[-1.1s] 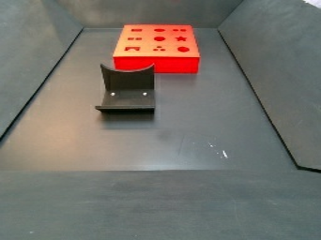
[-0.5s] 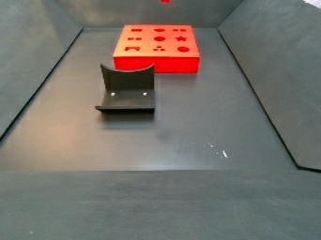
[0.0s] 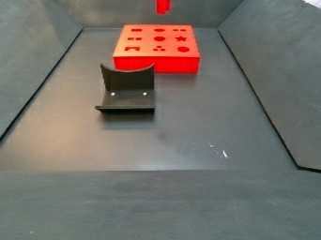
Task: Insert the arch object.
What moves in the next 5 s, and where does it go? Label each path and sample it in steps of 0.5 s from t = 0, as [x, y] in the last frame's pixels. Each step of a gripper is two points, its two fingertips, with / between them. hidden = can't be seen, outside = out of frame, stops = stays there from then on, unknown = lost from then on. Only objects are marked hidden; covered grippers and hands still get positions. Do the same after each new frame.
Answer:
red arch peg: [163, 6] [162, 8] [158, 9] [150, 12] [142, 15] [133, 18] [132, 22] [132, 21] [130, 22] [130, 25] [132, 32]
robot gripper: outside outside outside outside outside outside outside outside outside [128, 6]/[129, 4] [131, 18]/[132, 14]

